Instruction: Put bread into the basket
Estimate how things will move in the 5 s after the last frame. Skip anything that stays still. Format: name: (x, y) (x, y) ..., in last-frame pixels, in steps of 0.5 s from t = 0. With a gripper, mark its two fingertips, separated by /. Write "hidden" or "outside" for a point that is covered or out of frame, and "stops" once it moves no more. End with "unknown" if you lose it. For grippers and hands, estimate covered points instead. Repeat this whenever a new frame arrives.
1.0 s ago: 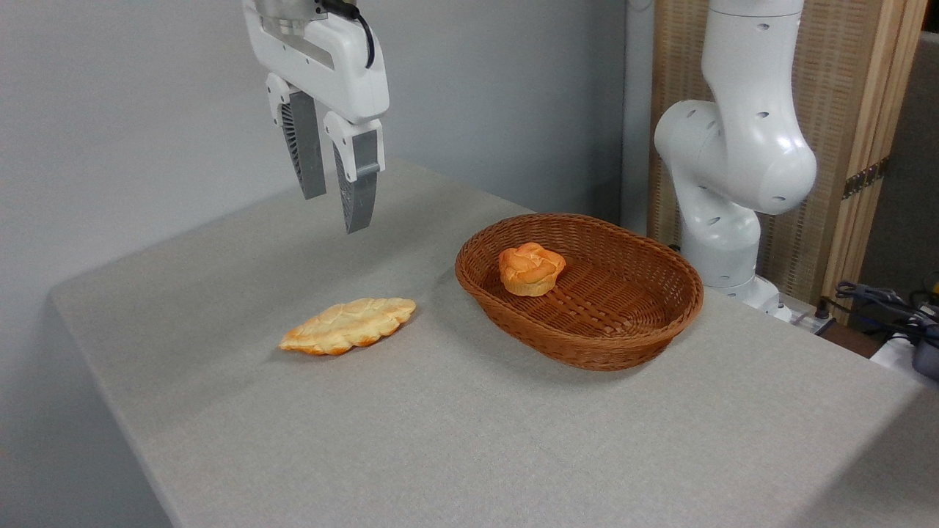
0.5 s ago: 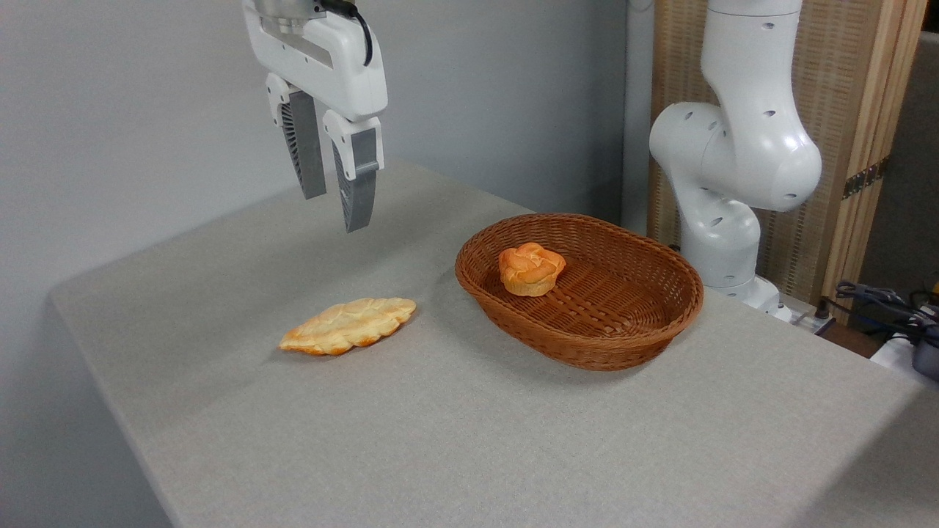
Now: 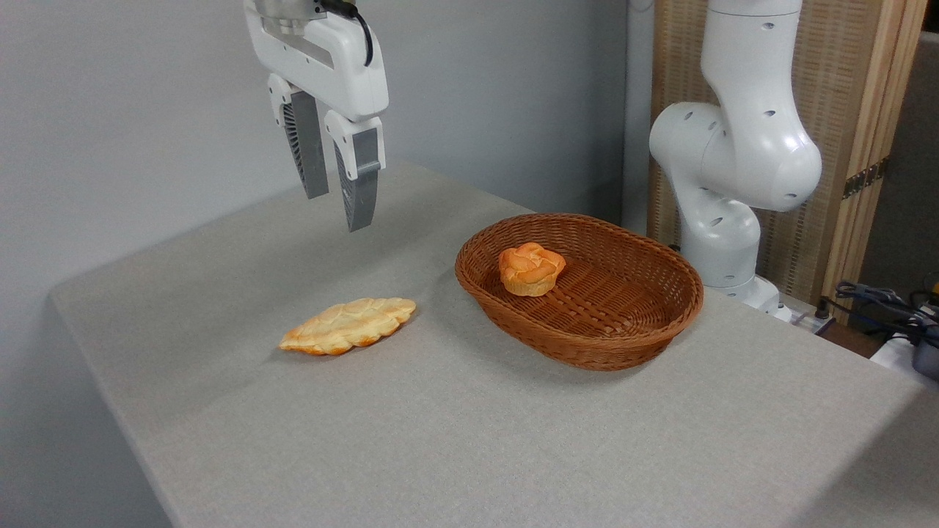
long pale scalloped bread: (348, 326) (348, 326) (348, 327) (348, 328) (349, 334) (348, 332) (347, 333) (397, 307) (461, 274) (525, 241) (546, 278)
robot gripper: (359, 229)/(317, 195) (362, 229)/(320, 197) (361, 275)/(331, 243) (360, 322)/(342, 289) (364, 358)/(350, 323) (362, 367)/(348, 331) (356, 359)/(348, 334) (407, 329)/(399, 309) (473, 294)/(464, 278) (538, 260)/(528, 246) (543, 271)/(526, 248)

